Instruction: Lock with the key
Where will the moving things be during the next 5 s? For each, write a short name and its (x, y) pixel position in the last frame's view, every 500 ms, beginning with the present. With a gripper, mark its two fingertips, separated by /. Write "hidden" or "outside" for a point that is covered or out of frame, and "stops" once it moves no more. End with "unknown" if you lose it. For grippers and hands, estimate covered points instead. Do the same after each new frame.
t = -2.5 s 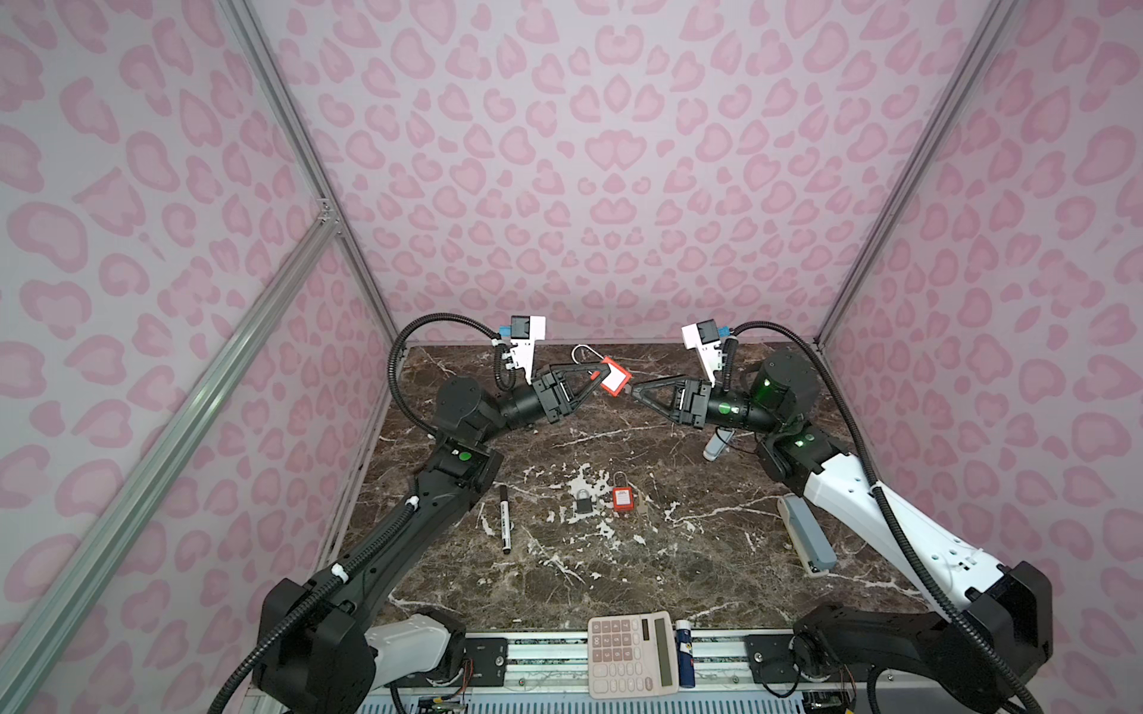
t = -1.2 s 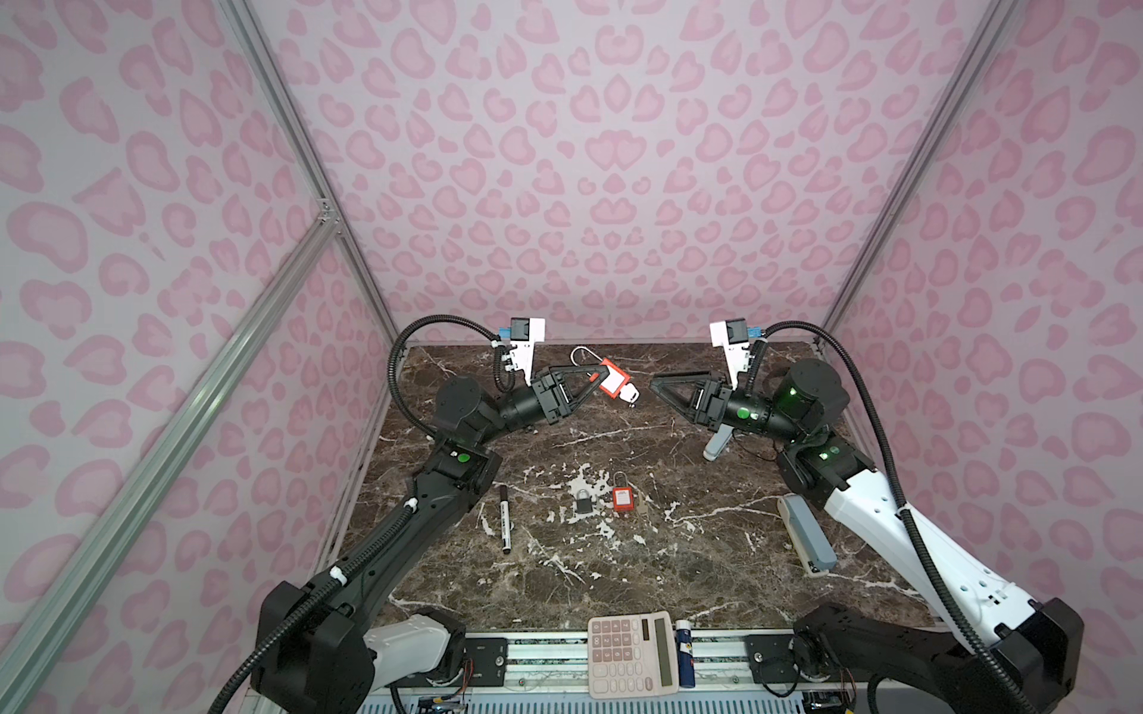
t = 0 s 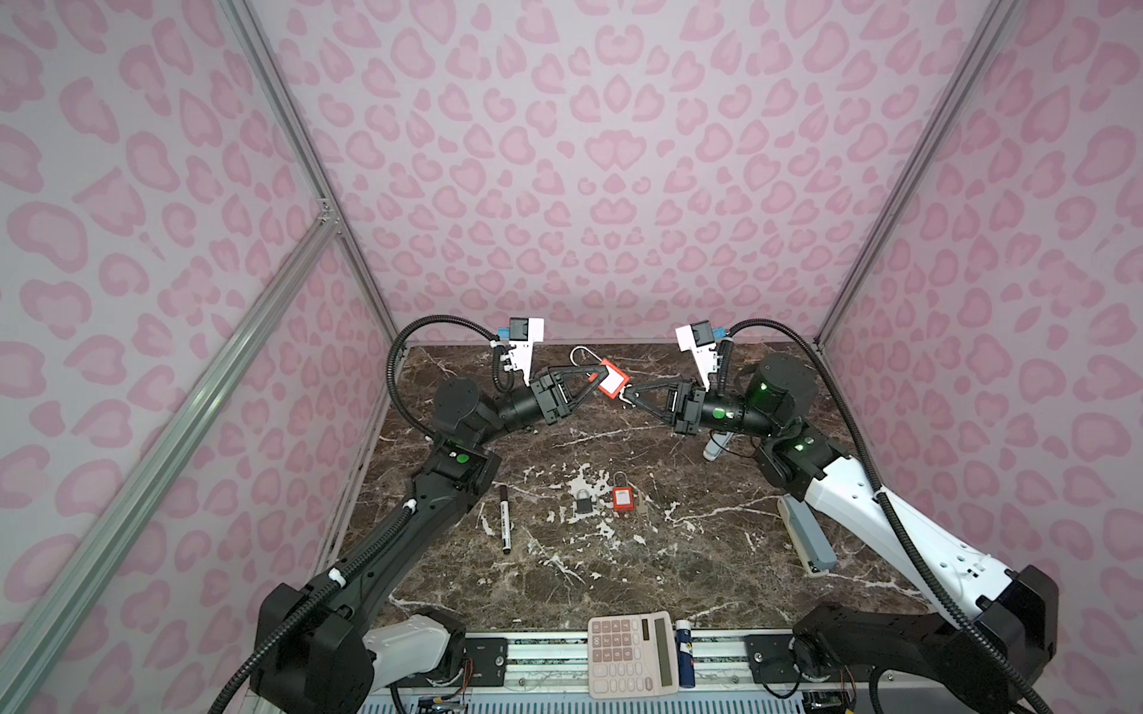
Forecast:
red padlock: (607, 377) (607, 381) (603, 385) (593, 376) (612, 404) (645, 455) (660, 482) (671, 501) (667, 499) stops
small silver key: (625, 393) (625, 397) (625, 403) (630, 407) (659, 408) (694, 426) (706, 446) (714, 461) stops
robot's left gripper: (604, 368)/(605, 369) (601, 373)/(603, 374) (598, 378)/(599, 378) (587, 369)/(589, 368) (599, 396)/(602, 394) (656, 460)/(662, 457) (671, 501)/(678, 499) (668, 489)/(675, 487) (668, 490)/(675, 489) (663, 493)/(678, 490) (654, 489)/(675, 487)
robot's right gripper: (625, 392)/(625, 392) (628, 396)/(628, 396) (631, 404)/(631, 404) (638, 409)/(638, 409) (665, 399)/(665, 399) (704, 424)/(705, 424) (718, 450)/(719, 450) (716, 459)/(717, 459) stops

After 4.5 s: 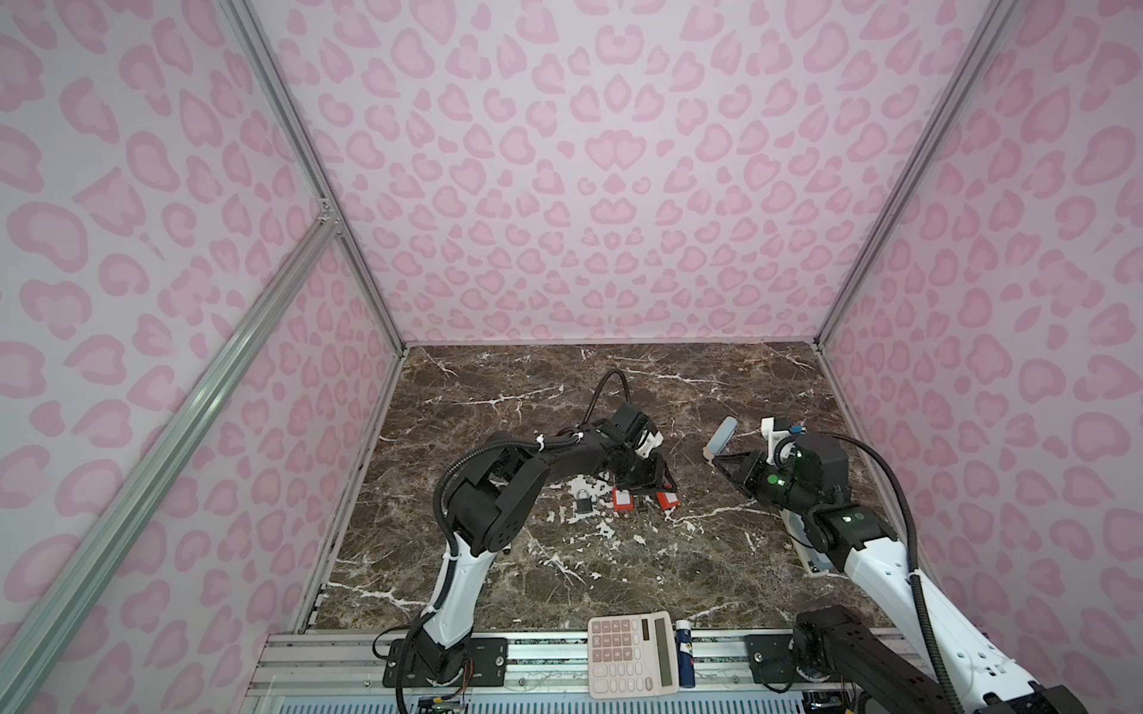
small silver key: (713, 461) (713, 461) (713, 461) (713, 459) (713, 459) (713, 459) (713, 473) (689, 496) (691, 496) (691, 502) (691, 508)
robot's left gripper: (664, 493)/(677, 490) (655, 490)/(675, 487) (653, 480)/(675, 478) (663, 481)/(683, 479) (667, 487)/(687, 485) (670, 486)/(690, 484) (666, 466)/(686, 464) (645, 447)/(663, 441) (636, 458)/(655, 451) stops
robot's right gripper: (714, 459)/(715, 460) (715, 459)/(715, 459) (714, 459)/(715, 459) (714, 458)/(715, 458) (714, 458)/(714, 459) (715, 457)/(715, 458) (715, 473)/(715, 473) (689, 495)/(690, 495) (691, 494)/(691, 495) (689, 500)/(690, 501) (686, 498)/(696, 509)

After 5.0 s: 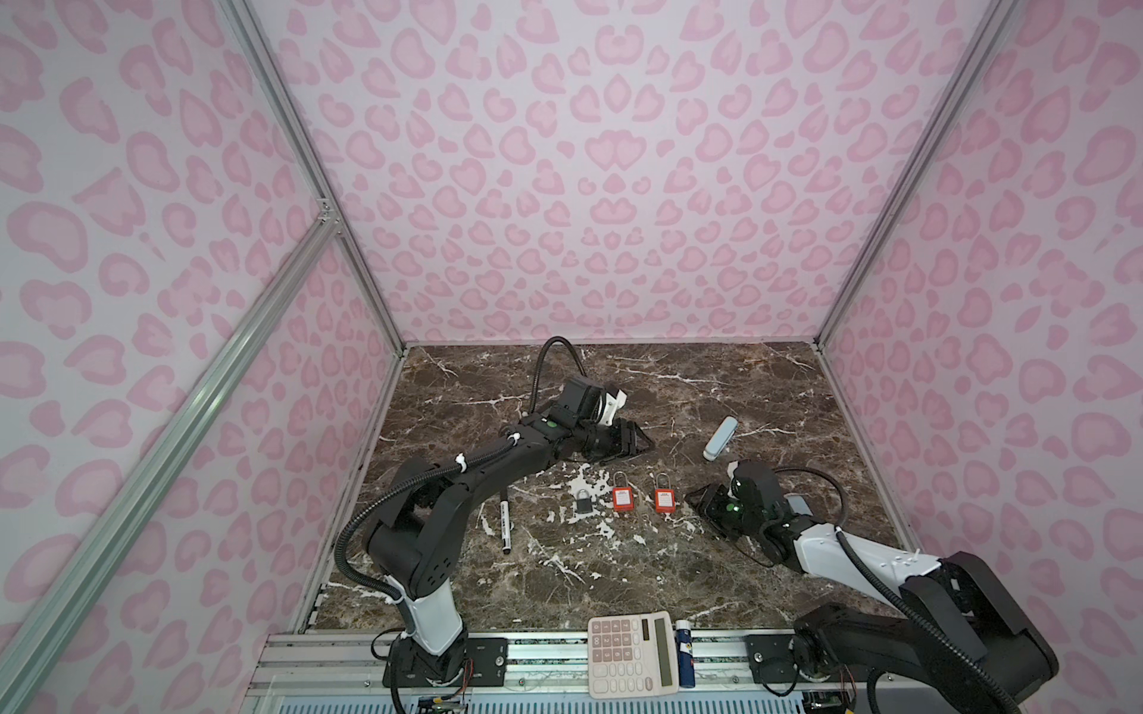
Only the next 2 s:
robot's left gripper: (635, 453)/(654, 446) (584, 424)/(621, 419) (481, 418)/(533, 424) (425, 462)/(475, 455) (430, 456)/(476, 449)
robot's right gripper: (686, 498)/(697, 509) (689, 463)/(716, 485) (724, 442)/(763, 453) (767, 439)/(814, 452) (771, 441)/(817, 452)

